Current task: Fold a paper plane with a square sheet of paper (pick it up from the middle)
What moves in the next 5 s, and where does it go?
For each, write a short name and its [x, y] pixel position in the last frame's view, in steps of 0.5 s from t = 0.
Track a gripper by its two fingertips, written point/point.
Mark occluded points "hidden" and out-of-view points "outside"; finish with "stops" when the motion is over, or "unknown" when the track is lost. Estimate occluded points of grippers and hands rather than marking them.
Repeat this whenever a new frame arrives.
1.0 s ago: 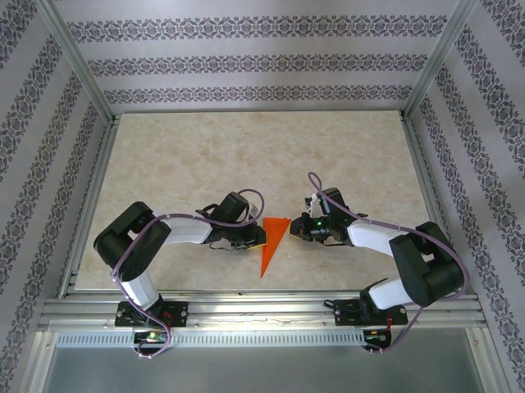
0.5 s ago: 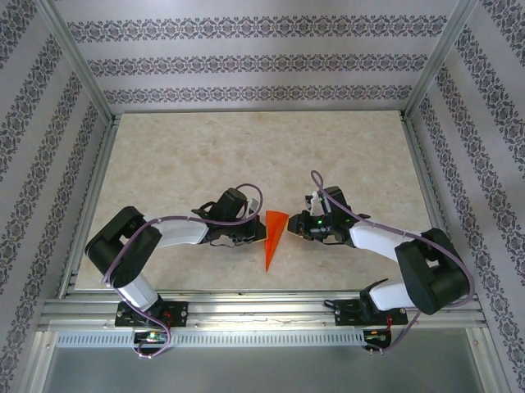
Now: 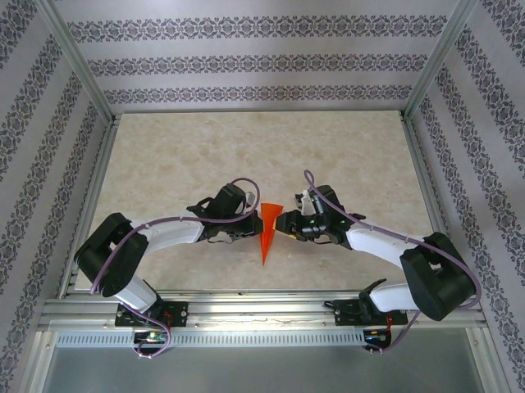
orange folded paper plane: [269, 226] [268, 228] [266, 229] [266, 231] [266, 233] [266, 233] [266, 233] [266, 233] [266, 231] [256, 223] [253, 224]
robot's left gripper: [263, 230]/[263, 229] [262, 231]/[262, 231] [260, 233]/[262, 233] [259, 237]/[266, 235] [260, 241]/[268, 239] [262, 242]/[268, 242] [262, 243]/[267, 243] [264, 244]/[268, 244] [265, 241]/[266, 241] [252, 227]/[254, 227] [251, 229]/[253, 229]
robot's right gripper: [274, 227]/[281, 231] [268, 228]/[274, 232] [273, 234]/[274, 234] [273, 235]/[274, 235] [273, 234]/[273, 234] [273, 234]/[273, 234] [273, 234]/[274, 234] [274, 234]/[274, 235] [275, 231]/[279, 233] [295, 223]/[301, 228] [295, 225]/[302, 231]

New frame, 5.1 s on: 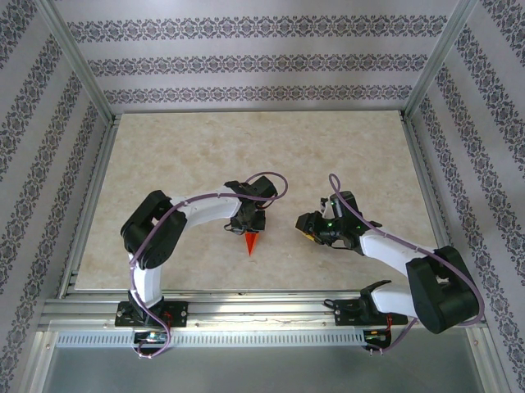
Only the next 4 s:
orange folded paper plane: [253, 224] [254, 223] [256, 219] [258, 208] stops
robot's left gripper: [251, 230]/[253, 230] [250, 230]/[253, 231] [249, 226]/[257, 226] [251, 215]/[263, 216] [250, 211]/[263, 211] [239, 202]/[258, 200] [176, 195]/[206, 191] [154, 186]/[184, 184] [160, 182]/[188, 184]
robot's right gripper: [295, 226]/[302, 231] [295, 226]/[302, 232] [294, 227]/[301, 233] [295, 226]/[302, 232] [297, 223]/[304, 229] [309, 213]/[319, 219] [342, 186]/[368, 189] [340, 176]/[365, 177] [343, 181]/[372, 183]

